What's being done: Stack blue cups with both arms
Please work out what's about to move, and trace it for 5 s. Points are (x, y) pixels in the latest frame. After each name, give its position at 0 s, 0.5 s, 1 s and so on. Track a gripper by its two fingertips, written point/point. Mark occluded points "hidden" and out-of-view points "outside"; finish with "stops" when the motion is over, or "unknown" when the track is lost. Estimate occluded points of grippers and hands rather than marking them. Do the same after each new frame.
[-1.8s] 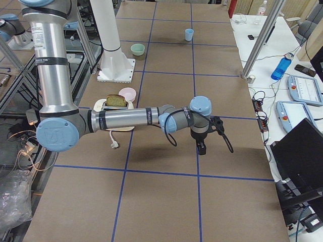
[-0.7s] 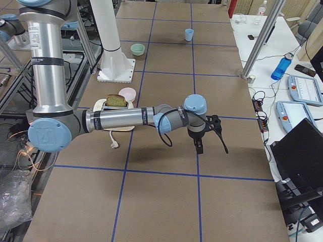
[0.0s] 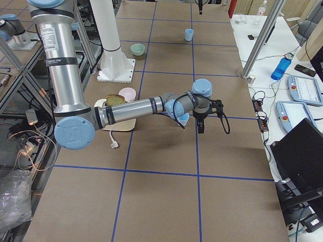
light blue cup: (189, 35) (189, 35) (189, 35) (189, 35) (189, 35) (189, 35) (190, 34) (191, 34) (188, 38) (185, 44) (183, 47)
robot's left gripper: (200, 10)/(200, 14) (198, 19)/(198, 24) (193, 24)/(193, 28) (190, 27)/(190, 32) (189, 28)/(189, 32) (189, 30)/(189, 33) (189, 32)/(189, 32) (191, 30)/(191, 30) (187, 37)/(187, 37) (183, 42)/(183, 43) (183, 43)/(183, 43)
robot's right gripper: (199, 118)/(200, 132) (193, 118)/(195, 132) (190, 115)/(191, 129) (188, 116)/(189, 130) (188, 117)/(189, 131) (188, 116)/(188, 130) (187, 116)/(187, 130) (184, 115)/(185, 128) (186, 114)/(187, 126) (185, 115)/(186, 128) (184, 116)/(185, 128)

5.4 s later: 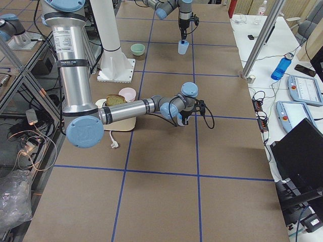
light blue cup: (183, 47) hidden hidden hidden hidden (176, 70) stops
light blue cup: (182, 119) (187, 108) (192, 96) (194, 90) (193, 81) (188, 63) (181, 59) (178, 59) (177, 60) (177, 62) (177, 66)
robot's left gripper: (183, 44)/(183, 44) (178, 55)/(178, 55) (177, 64)/(177, 64) (177, 65)/(177, 66) (180, 52)/(181, 57) (189, 27)/(188, 32) (190, 18)/(188, 23) stops
robot's right gripper: (183, 121)/(184, 123) (188, 109)/(188, 109) (195, 94)/(195, 95) (195, 93)/(195, 93) (195, 85)/(195, 85) (186, 67)/(186, 67) (178, 60)/(178, 60) (176, 62)/(176, 62) stops

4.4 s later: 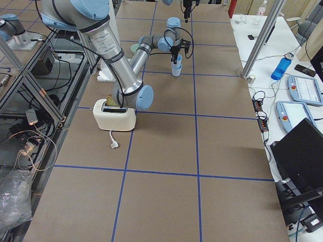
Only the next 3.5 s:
robot's left gripper: (189, 18)/(186, 23) (188, 18)/(186, 23) (188, 18)/(186, 23) (190, 16)/(187, 21) (194, 6)/(191, 10) outside stops
robot's right gripper: (175, 64)/(175, 64) (176, 64)/(176, 64) (178, 62)/(177, 66) (191, 66)/(191, 76) (211, 96)/(214, 108) (221, 130)/(227, 146) (216, 141)/(221, 158) (210, 141)/(215, 158)

